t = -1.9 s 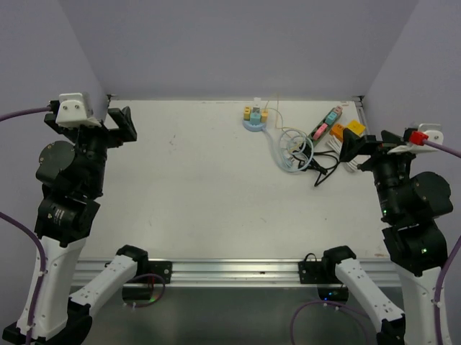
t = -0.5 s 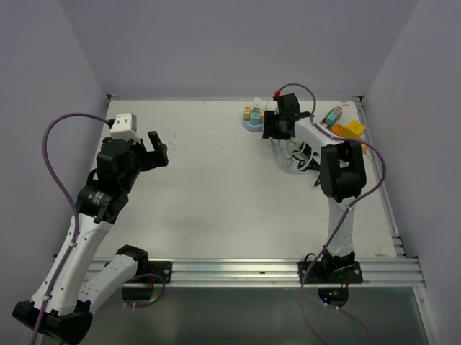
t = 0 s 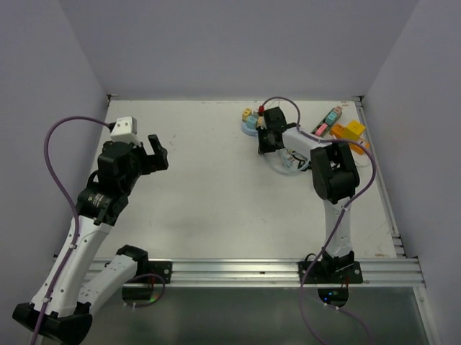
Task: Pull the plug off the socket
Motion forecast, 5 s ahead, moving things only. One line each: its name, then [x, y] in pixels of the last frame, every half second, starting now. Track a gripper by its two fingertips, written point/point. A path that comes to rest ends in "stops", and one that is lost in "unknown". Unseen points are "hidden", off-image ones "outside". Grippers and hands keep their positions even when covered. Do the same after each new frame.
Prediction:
round blue power socket: [253, 127] [216, 179] [216, 196] [217, 203] [217, 203] [217, 203] [217, 203] [217, 203] [217, 204] [214, 197] [213, 193]
small yellow plug: [246, 115] [208, 166] [207, 189] [207, 199] [207, 200] [207, 200] [208, 200] [208, 200] [207, 199] [202, 192] [201, 190]
white power adapter: [259, 110] [221, 164] [215, 180] [212, 187] [212, 187] [212, 187] [213, 187] [213, 187] [214, 187] [209, 180] [208, 177]
yellow charger with cable: [261, 122] hidden [225, 191] [225, 191] [225, 191] [225, 191] [225, 191] [225, 191] [225, 192] [221, 185] [220, 182]
teal charger with cable: [251, 122] [212, 174] [216, 192] [218, 200] [218, 200] [218, 200] [219, 200] [218, 200] [217, 200] [213, 193] [213, 189]
robot's left gripper: [138, 154]/[166, 150] [145, 155]/[172, 152] [158, 165]/[183, 162] [172, 179]/[194, 176] [187, 190]/[206, 186] [195, 194]/[212, 190] [197, 195]/[212, 190] [200, 197]/[211, 195] [204, 194]/[209, 193] [197, 187]/[202, 185] [200, 187]/[205, 184]
robot's right gripper: [259, 152]/[260, 152] [229, 206]/[229, 206] [247, 213]/[253, 209] [239, 203]/[254, 193] [222, 184]/[238, 178] [232, 196]/[248, 191] [237, 203]/[252, 199] [229, 205]/[243, 201] [224, 205]/[238, 203] [224, 198]/[238, 199] [220, 195]/[232, 198]

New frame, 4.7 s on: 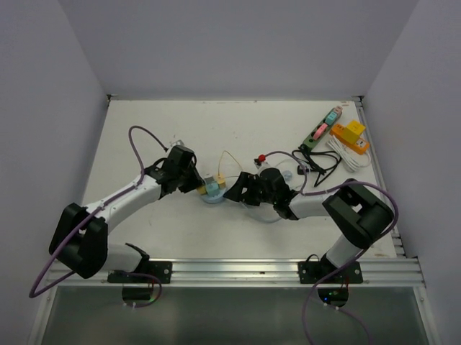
round blue power socket: [213, 193] [214, 193] [214, 193] [215, 192] [215, 190] [218, 184] [219, 181] [221, 183] [223, 185] stops
small yellow plug: [201, 189] [201, 190] [202, 191] [202, 191] [202, 187] [209, 177] [191, 162] [164, 145] hidden hidden [155, 139]
white power adapter: [208, 177] [208, 177] [208, 176] [208, 175] [208, 172] [214, 167] [215, 165] [219, 167] [223, 170] stops
yellow charger with cable: [220, 182] [220, 182] [220, 182] [221, 182] [221, 179] [225, 174] [227, 173] [230, 176] [233, 180] stops
teal charger with cable: [212, 189] [213, 190] [213, 191] [213, 190] [213, 186] [216, 181] [218, 179] [221, 182] [223, 184] stops
robot's left gripper: [198, 185]/[203, 182] [200, 187]/[205, 185] [200, 189]/[205, 186] [199, 188]/[204, 185] [196, 187]/[201, 185] [210, 174]/[215, 171] [190, 160]/[195, 157] [160, 151]/[163, 148] [148, 143]/[157, 131] [144, 150]/[159, 135] [188, 164]/[209, 158]
robot's right gripper: [224, 195]/[237, 198] [220, 195]/[230, 198] [222, 196]/[226, 197] [223, 194]/[227, 195] [221, 194]/[225, 195] [226, 186]/[231, 188] [227, 187]/[231, 189] [229, 192]/[234, 193] [235, 199]/[235, 199] [235, 201]/[241, 201] [238, 204]/[249, 203]

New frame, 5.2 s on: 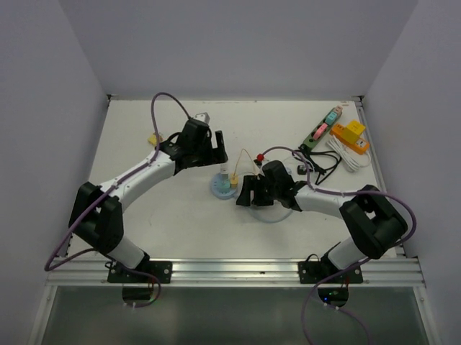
round blue power socket: [224, 187] [224, 187] [223, 189] [221, 191] [219, 184] [218, 179] [219, 178] [217, 180] [218, 183] [226, 185] [235, 187]
white power adapter: [224, 171] [224, 171] [221, 173] [218, 176] [215, 169] hidden hidden hidden hidden hidden [182, 137]
yellow charger with cable: [234, 182] [234, 182] [231, 184] [228, 186] [224, 182] [222, 182] [222, 181] [218, 184] [219, 187] [226, 189] [235, 190]
teal charger with cable: [224, 186] [224, 186] [221, 189] [218, 192] [213, 187] [210, 184] [210, 183] [206, 185] [207, 188] [214, 190] [223, 191]
robot's left gripper: [204, 161]/[226, 158] [216, 166]/[233, 165] [223, 169]/[230, 169] [219, 173]/[226, 173] [215, 166]/[222, 167] [215, 161]/[221, 164] [216, 161]/[222, 165] [215, 164]/[220, 167] [212, 168]/[218, 171] [196, 139]/[203, 143] [177, 134]/[184, 134]
robot's right gripper: [237, 202]/[251, 202] [237, 202]/[252, 202] [236, 200]/[251, 200] [239, 194]/[253, 195] [236, 174]/[250, 174] [228, 174]/[241, 175] [224, 171]/[236, 173] [224, 175]/[228, 175] [225, 179]/[230, 179] [242, 180]/[247, 181] [240, 183]/[244, 184]

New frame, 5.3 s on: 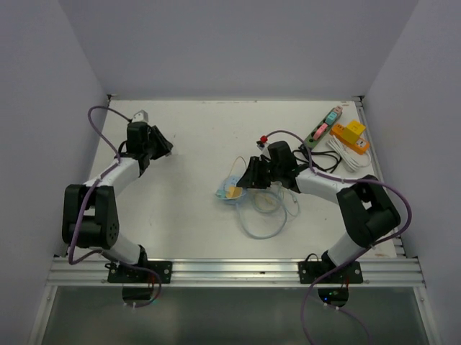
yellow charger with cable: [233, 192] [231, 191] [231, 190] [230, 189] [232, 188] hidden hidden [230, 185] [227, 176] [203, 149] [162, 148]
robot's left gripper: [166, 148]/[171, 145] [154, 154]/[164, 144] [146, 147]/[161, 134] [177, 156]/[196, 155] [215, 178]/[231, 186] [227, 180]/[239, 185] [229, 185]/[235, 188] [228, 185]/[234, 188] [223, 172]/[229, 175] [198, 144]/[204, 145] [160, 145]/[166, 142]

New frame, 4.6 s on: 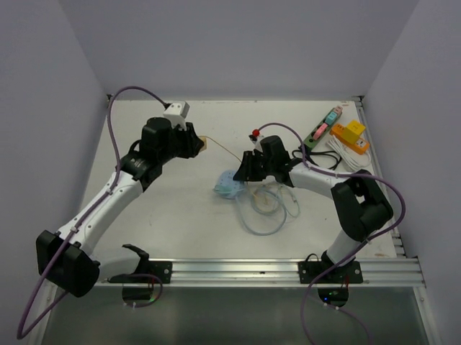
round blue power socket: [230, 184] [236, 184] [249, 164] [261, 155] [257, 171] [247, 179] [248, 180] [249, 179] [250, 179] [266, 171] [271, 171]
yellow charger with cable: [200, 144] [156, 148] [123, 154] [129, 157] [147, 158] [151, 164] hidden [158, 170] [160, 170] [160, 170] [152, 170]
teal charger with cable: [223, 190] [228, 191] [240, 172] [251, 163] [247, 178] [239, 185] [240, 185] [240, 185] [241, 184] [256, 176] [261, 175]
robot's left gripper: [196, 142]/[203, 142] [156, 145]/[162, 142] [116, 155]/[121, 150] [112, 158]/[117, 153] [144, 157]/[151, 151] [141, 159]/[159, 146] [167, 175]/[187, 165] [195, 196]/[216, 190] [216, 201]/[222, 199] [179, 155]/[179, 155] [135, 140]/[135, 140]
robot's right gripper: [236, 179]/[241, 178] [240, 183]/[245, 182] [250, 167]/[254, 165] [284, 135]/[290, 135] [263, 167]/[268, 167] [252, 173]/[257, 173] [253, 173]/[258, 173] [253, 173]/[258, 173] [254, 173]/[259, 172] [268, 166]/[274, 166] [282, 163]/[288, 164]

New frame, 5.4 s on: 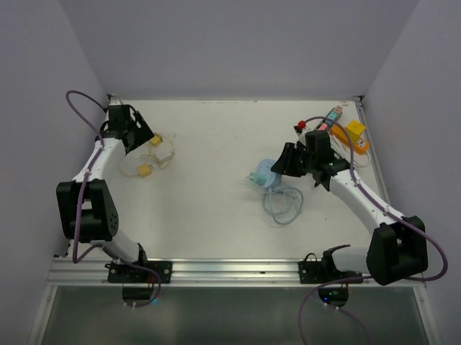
round blue power socket: [269, 174] [251, 180] [237, 185] [233, 186] [233, 186] [233, 185] [242, 181] [252, 177] [282, 145] [308, 113] [307, 98]
teal charger with cable: [258, 178] [242, 186] [230, 191] hidden hidden hidden hidden [192, 175] [159, 174] [129, 172] [130, 171]
robot's left gripper: [133, 147]/[150, 136] [150, 157]/[171, 147] [203, 178]/[222, 176] [221, 187]/[236, 192] [224, 190]/[232, 194] [223, 190]/[231, 194] [219, 187]/[227, 192] [190, 170]/[199, 172] [138, 174]/[147, 168] [122, 173]/[130, 166] [129, 175]/[137, 169]
robot's right gripper: [272, 169]/[278, 170] [251, 179]/[257, 179] [239, 178]/[244, 177] [236, 179]/[240, 178] [235, 179]/[240, 178] [237, 179]/[242, 177] [255, 172]/[261, 170] [256, 171]/[262, 170] [266, 157]/[271, 158] [320, 111]/[327, 113] [290, 123]/[296, 124]

